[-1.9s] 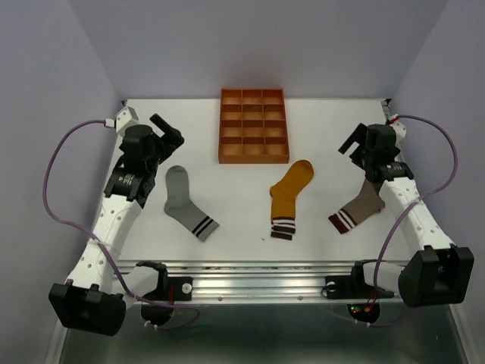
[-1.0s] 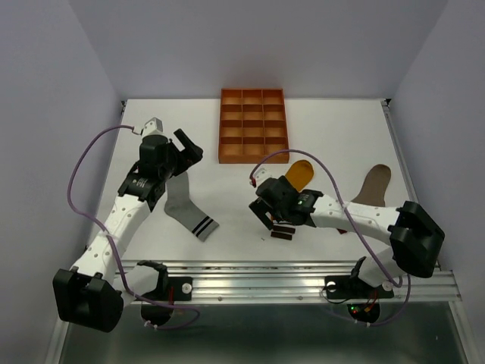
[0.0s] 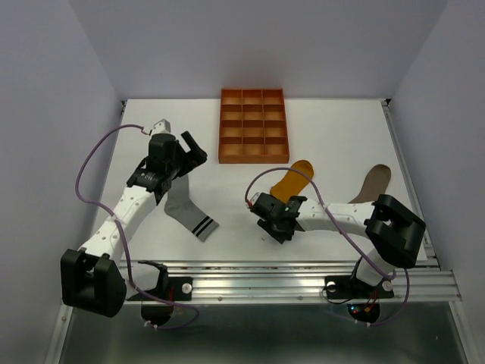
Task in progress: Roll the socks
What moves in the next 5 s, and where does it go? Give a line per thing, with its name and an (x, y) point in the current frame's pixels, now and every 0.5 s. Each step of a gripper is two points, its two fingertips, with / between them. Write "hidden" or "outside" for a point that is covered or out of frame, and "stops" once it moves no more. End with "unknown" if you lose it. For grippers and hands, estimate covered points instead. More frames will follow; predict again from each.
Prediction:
mustard striped socks: (287, 197) (281, 198) (278, 196) (279, 192) (281, 190) (282, 187) (282, 187) (282, 187) (281, 185) (278, 184) (275, 183)
robot's left gripper: (185, 165)/(205, 154) (186, 171)/(206, 160) (196, 194)/(215, 184) (208, 205)/(227, 197) (213, 204)/(233, 198) (224, 197)/(243, 192) (234, 195)/(250, 192) (244, 194)/(251, 193) (249, 195)/(249, 195) (245, 199)/(245, 199) (241, 203)/(241, 203)
robot's right gripper: (281, 235)/(286, 229) (267, 234)/(268, 233) (260, 229)/(260, 229) (251, 218)/(252, 217) (251, 210)/(252, 210) (255, 202)/(256, 202) (255, 201)/(256, 201) (256, 201)/(256, 201) (255, 200)/(259, 200) (255, 200)/(265, 195) (242, 211)/(249, 201)

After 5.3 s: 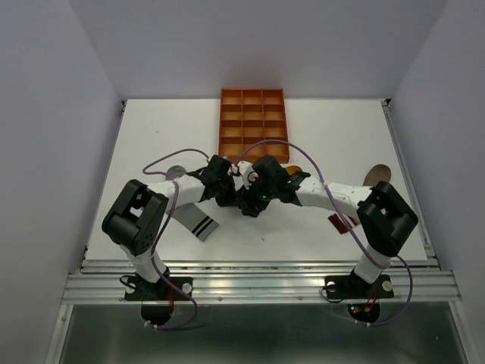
mustard striped socks: (273, 184) (273, 186) (273, 187) (274, 188) (281, 187) (283, 188) (284, 189) (285, 190) (284, 193) (278, 196) (274, 198)
robot's left gripper: (241, 204)/(241, 204) (240, 204)/(240, 204) (240, 204)/(240, 204) (228, 204)/(242, 197) (230, 203)/(245, 195) (240, 207)/(255, 200) (247, 203)/(260, 198) (258, 201)/(258, 201) (255, 204)/(255, 204) (246, 210)/(246, 210) (244, 213)/(244, 213)
robot's right gripper: (242, 214)/(249, 203) (243, 216)/(250, 207) (247, 213)/(249, 210) (249, 212)/(250, 211) (256, 208)/(257, 208) (260, 208)/(261, 209) (263, 208)/(264, 209) (263, 207)/(264, 207) (258, 203)/(266, 203) (249, 212)/(257, 203) (245, 226)/(252, 216)

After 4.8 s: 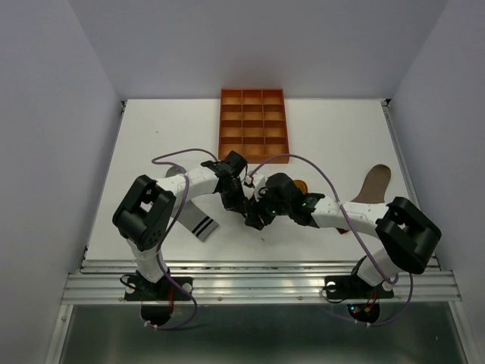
mustard striped socks: (274, 198) (274, 199) (274, 199) (279, 193) (279, 193) (280, 192) (281, 192) (283, 191) (284, 192) (277, 202) (272, 208)
robot's left gripper: (244, 212)/(244, 212) (244, 212)/(244, 212) (238, 212)/(251, 208) (232, 203)/(246, 196) (235, 199)/(250, 192) (241, 201)/(256, 195) (248, 198)/(261, 192) (256, 194)/(260, 192) (255, 195)/(257, 194) (245, 207)/(247, 206) (244, 212)/(247, 211)
robot's right gripper: (244, 223)/(252, 213) (245, 225)/(252, 216) (252, 216)/(253, 216) (259, 210)/(259, 209) (262, 206)/(263, 206) (264, 204)/(264, 204) (264, 201)/(264, 201) (264, 200)/(264, 200) (260, 193)/(267, 194) (252, 209)/(259, 204) (243, 221)/(250, 213)

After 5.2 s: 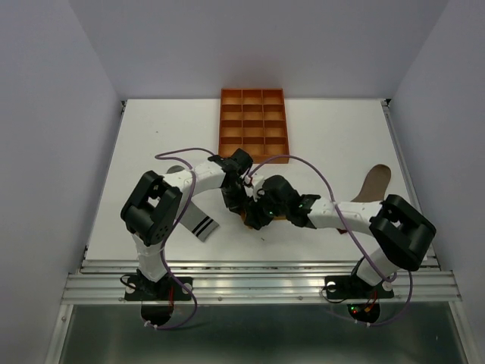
mustard striped socks: (271, 210) (271, 210) (272, 210) (280, 212) (285, 213) (285, 213) (285, 215) (266, 212) (257, 215) stops
robot's left gripper: (243, 214)/(245, 213) (242, 214)/(245, 213) (239, 213)/(253, 207) (237, 195)/(251, 187) (246, 206)/(261, 200) (253, 209)/(264, 205) (261, 206)/(262, 206) (236, 210)/(237, 209) (228, 213)/(230, 212) (229, 218)/(230, 217) (230, 219)/(231, 218)
robot's right gripper: (243, 223)/(251, 215) (246, 223)/(250, 219) (251, 219)/(251, 219) (263, 218)/(263, 218) (266, 215)/(266, 215) (266, 215)/(266, 215) (263, 215)/(264, 215) (254, 218)/(263, 213) (238, 225)/(245, 216) (232, 232)/(240, 221) (229, 229)/(237, 218)

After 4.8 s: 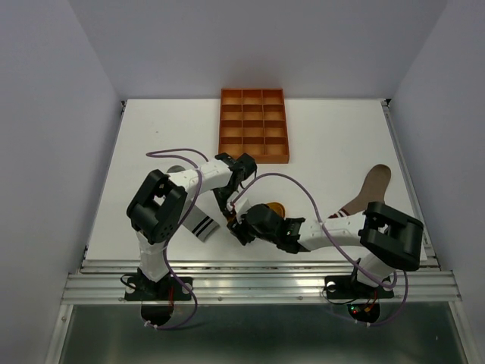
mustard striped socks: (255, 215) (257, 215) (258, 215) (253, 213) (248, 211) (244, 211) (243, 210) (242, 208) (242, 206) stops
robot's left gripper: (229, 218)/(231, 218) (230, 219)/(232, 218) (230, 219)/(232, 219) (227, 213)/(230, 211) (221, 193)/(227, 190) (248, 199)/(252, 198) (257, 203)/(261, 202) (252, 195)/(253, 195) (251, 192)/(253, 191) (250, 189)/(251, 188) (249, 185)/(250, 185)
robot's right gripper: (231, 229)/(239, 218) (231, 231)/(238, 221) (235, 225)/(240, 219) (235, 224)/(236, 224) (231, 227)/(231, 227) (228, 230)/(228, 229) (226, 230)/(227, 229) (234, 226)/(234, 225) (240, 222)/(240, 222) (238, 221)/(239, 221) (244, 219)/(244, 219)

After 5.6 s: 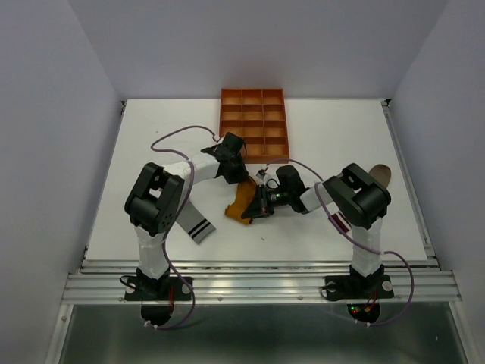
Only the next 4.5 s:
robot's left gripper: (241, 180)/(247, 178) (227, 193)/(237, 190) (229, 209)/(239, 206) (236, 206)/(236, 206) (235, 207)/(235, 207) (236, 209)/(236, 209) (236, 209)/(236, 209) (236, 211)/(236, 211) (237, 211)/(237, 211) (230, 207)/(235, 205)
robot's right gripper: (244, 219)/(244, 219) (244, 219)/(245, 219) (244, 219)/(245, 219) (244, 218)/(245, 218) (246, 215)/(254, 214) (248, 215)/(256, 207) (239, 223)/(247, 212) (239, 227)/(246, 216) (242, 221)/(244, 218) (245, 216)/(247, 214)

